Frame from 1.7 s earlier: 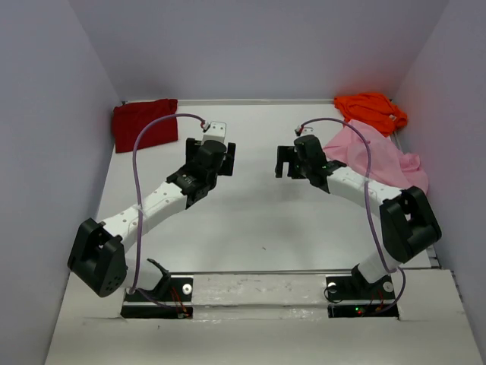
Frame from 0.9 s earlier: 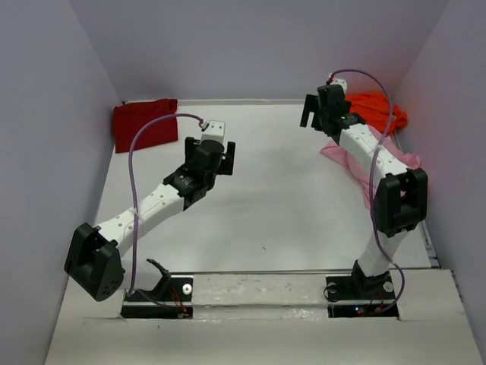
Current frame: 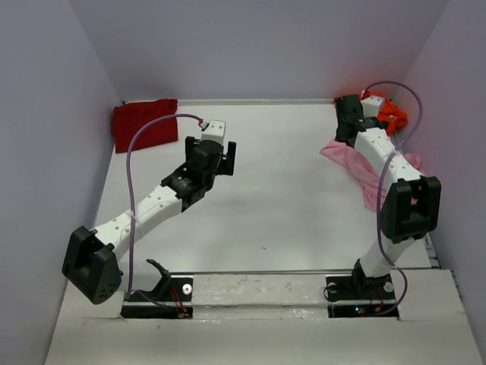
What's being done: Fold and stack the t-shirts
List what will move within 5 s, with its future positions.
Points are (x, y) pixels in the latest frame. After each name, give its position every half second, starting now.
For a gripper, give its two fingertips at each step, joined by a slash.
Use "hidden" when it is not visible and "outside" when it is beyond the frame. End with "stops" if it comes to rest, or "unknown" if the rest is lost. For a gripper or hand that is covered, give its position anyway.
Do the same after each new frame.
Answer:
pink t-shirt: (375, 162) (375, 162) (351, 161) (292, 160) (232, 159) (233, 165) (275, 175) (292, 179) stops
right gripper: (339, 138)/(373, 148) (340, 155)/(370, 164) (327, 160)/(351, 168) (293, 149)/(309, 153) (258, 137)/(266, 138) (255, 141)/(269, 140) (272, 156)/(302, 153) (269, 166)/(303, 161) (253, 173)/(283, 165) (260, 171)/(278, 166) (268, 168)/(272, 167)

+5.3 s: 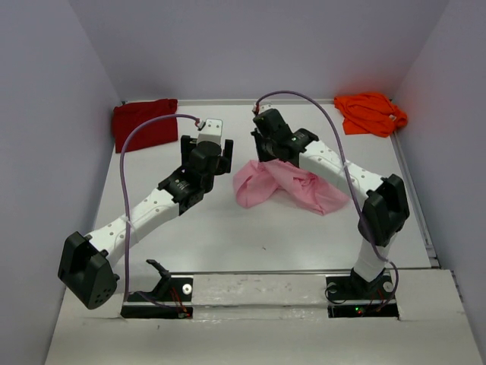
pink t-shirt: (291, 179) (270, 179) (266, 182) (267, 185) (263, 182) stops
right gripper: (264, 160)/(268, 159) (267, 129)/(272, 128) (275, 158)/(283, 156) (275, 198)/(286, 194) (262, 191)/(283, 185) (266, 199)/(290, 192) (269, 210)/(292, 203) (269, 215)/(291, 208) (268, 213)/(287, 208) (271, 210)/(281, 207) (273, 208)/(277, 207)

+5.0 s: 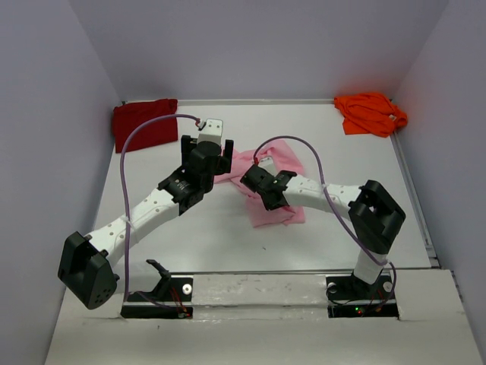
left gripper: (185, 167)/(227, 172) (189, 168)/(229, 174) (194, 171)/(232, 178) (190, 168)/(229, 173) (190, 168)/(229, 173) (189, 167)/(229, 173) (189, 167)/(229, 173) (191, 167)/(230, 173) (190, 161)/(225, 164) (196, 161)/(229, 164) (215, 164)/(223, 166)
right gripper: (273, 208)/(277, 207) (272, 184)/(277, 182) (269, 175)/(280, 171) (246, 180)/(276, 170) (246, 172)/(275, 162) (251, 164)/(275, 157) (258, 164)/(269, 161) (263, 164)/(268, 162) (270, 161)/(274, 160) (272, 163)/(276, 163) (272, 164)/(276, 163)

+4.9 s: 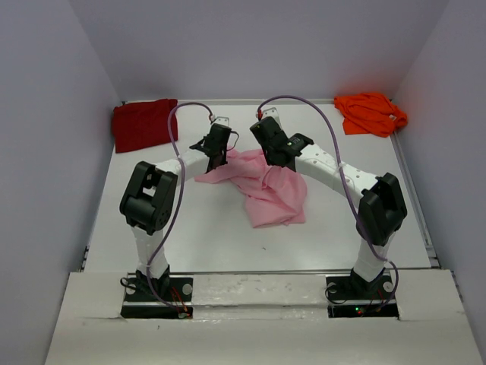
pink t-shirt: (264, 182) (265, 182) (267, 184) (264, 182) (242, 182) (236, 172) (243, 165) (251, 162) (249, 176) (254, 195) (254, 204)
left gripper: (213, 163)/(222, 164) (220, 168)/(229, 170) (225, 170)/(230, 171) (218, 157)/(222, 157) (198, 154)/(202, 155) (182, 148)/(187, 148) (174, 142)/(179, 142) (151, 143)/(156, 141) (125, 141)/(131, 139) (182, 156)/(187, 156) (206, 163)/(211, 164)
right gripper: (272, 164)/(276, 163) (272, 164)/(276, 163) (272, 164)/(276, 163) (272, 164)/(276, 163) (272, 164)/(276, 163) (282, 140)/(287, 139) (306, 124)/(311, 124) (348, 120)/(353, 121) (369, 120)/(374, 122) (325, 139)/(330, 139) (306, 154)/(310, 153)

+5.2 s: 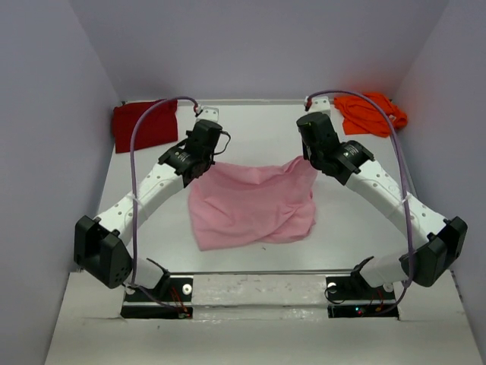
left gripper: (204, 163)/(209, 164) (194, 175)/(222, 179) (204, 177)/(231, 184) (219, 184)/(242, 195) (230, 202)/(251, 215) (232, 204)/(250, 217) (234, 206)/(250, 218) (240, 209)/(247, 214) (239, 205)/(243, 208) (227, 196)/(231, 198) (175, 174)/(181, 175)
right gripper: (307, 159)/(311, 158) (303, 167)/(308, 167) (301, 168)/(305, 167) (299, 168)/(303, 167) (297, 168)/(301, 167) (297, 168)/(302, 167) (298, 167)/(302, 167) (299, 167)/(303, 166) (300, 166)/(305, 165) (304, 164)/(308, 163) (324, 149)/(329, 150)

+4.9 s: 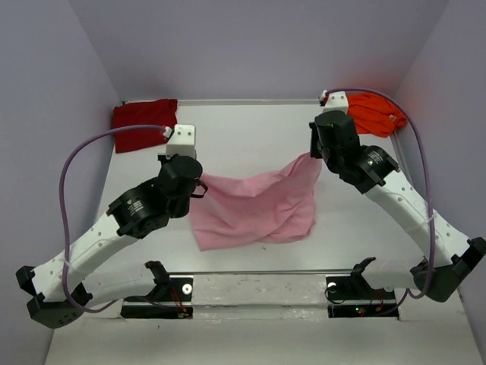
pink t-shirt: (256, 205) (245, 187) (257, 177) (255, 164) (261, 135) (247, 141) (249, 149) (251, 157) (253, 161) (253, 176) (254, 186)
left gripper: (191, 180)/(196, 181) (131, 158)/(137, 157) (148, 139)/(154, 138) (164, 128)/(170, 127) (158, 105)/(164, 104) (112, 125)/(118, 123) (145, 116)/(150, 115) (178, 106)/(183, 106) (172, 108)/(177, 107) (164, 117)/(170, 115) (171, 127)/(176, 126)
right gripper: (312, 156)/(317, 156) (358, 131)/(364, 133) (358, 115)/(364, 117) (327, 100)/(332, 101) (352, 82)/(357, 84) (382, 86)/(387, 89) (352, 85)/(357, 87) (321, 84)/(326, 85) (327, 88)/(332, 89) (331, 97)/(337, 98) (316, 101)/(322, 102)

